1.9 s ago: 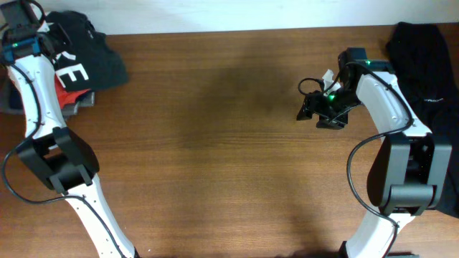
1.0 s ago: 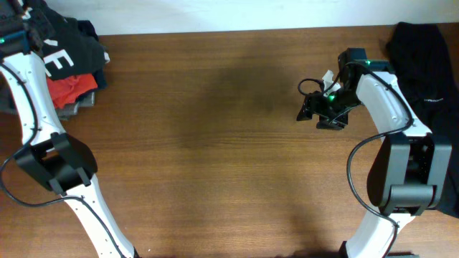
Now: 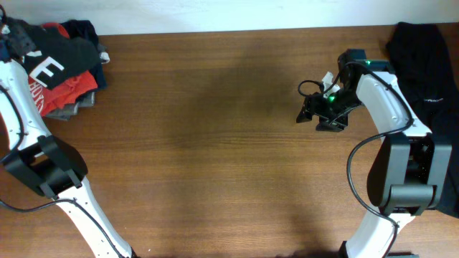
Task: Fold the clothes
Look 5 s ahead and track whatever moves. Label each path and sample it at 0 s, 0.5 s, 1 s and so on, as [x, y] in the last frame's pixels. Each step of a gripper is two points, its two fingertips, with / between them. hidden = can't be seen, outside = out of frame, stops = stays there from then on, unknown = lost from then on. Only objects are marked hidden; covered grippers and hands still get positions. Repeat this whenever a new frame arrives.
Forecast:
robot's left gripper: [10, 45]/[15, 42] [4, 66]/[30, 51] outside/[17, 32] outside [42, 60]/[42, 60] [33, 44]/[33, 44] [13, 46]/[13, 46] outside [12, 64]/[12, 64] [48, 16]/[48, 16] [40, 37]/[40, 37]

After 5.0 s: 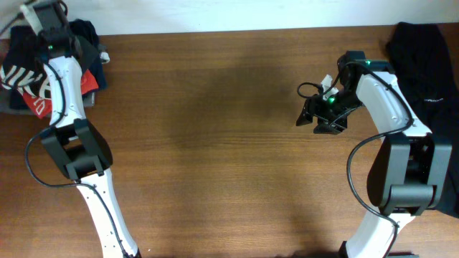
robot's left gripper: [40, 37]/[40, 37] [43, 56]/[51, 50] [21, 30]/[52, 10] [41, 35]/[82, 19] [70, 44]/[113, 36] [86, 53]/[134, 53] [101, 92]/[145, 92] [116, 98]/[153, 96] [118, 92]/[155, 90] [122, 103]/[158, 101] [128, 156]/[162, 153]
robot's right gripper: [297, 124]/[314, 131] [297, 124]/[313, 131] [296, 123]/[313, 131] [305, 127]/[323, 134] [310, 147]/[337, 148] [336, 147]/[378, 154] [359, 155]/[405, 166] [360, 172]/[404, 186] [370, 167]/[415, 184] [371, 167]/[416, 184] [373, 166]/[419, 184]

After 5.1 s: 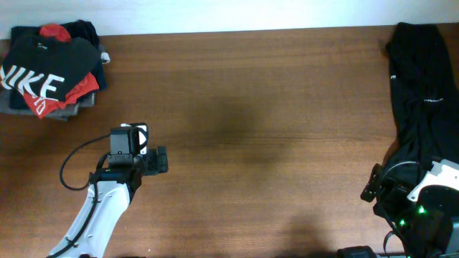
robot's right gripper: [375, 165]/[421, 183] [377, 164]/[423, 182] [377, 164]/[423, 182] [368, 164]/[411, 182] [341, 152]/[379, 159] [333, 152]/[370, 155] [332, 150]/[371, 152] [329, 152]/[366, 152] [321, 157]/[359, 154] stops

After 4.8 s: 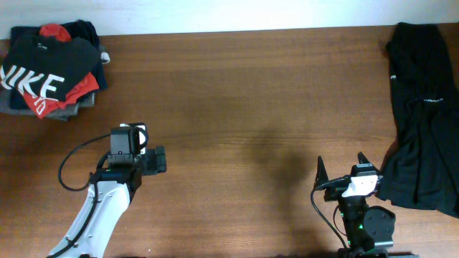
robot's left gripper: [124, 157]/[158, 153] [123, 158]/[157, 155] [118, 148]/[154, 144] [122, 164]/[158, 163] [118, 166]/[156, 165] stops

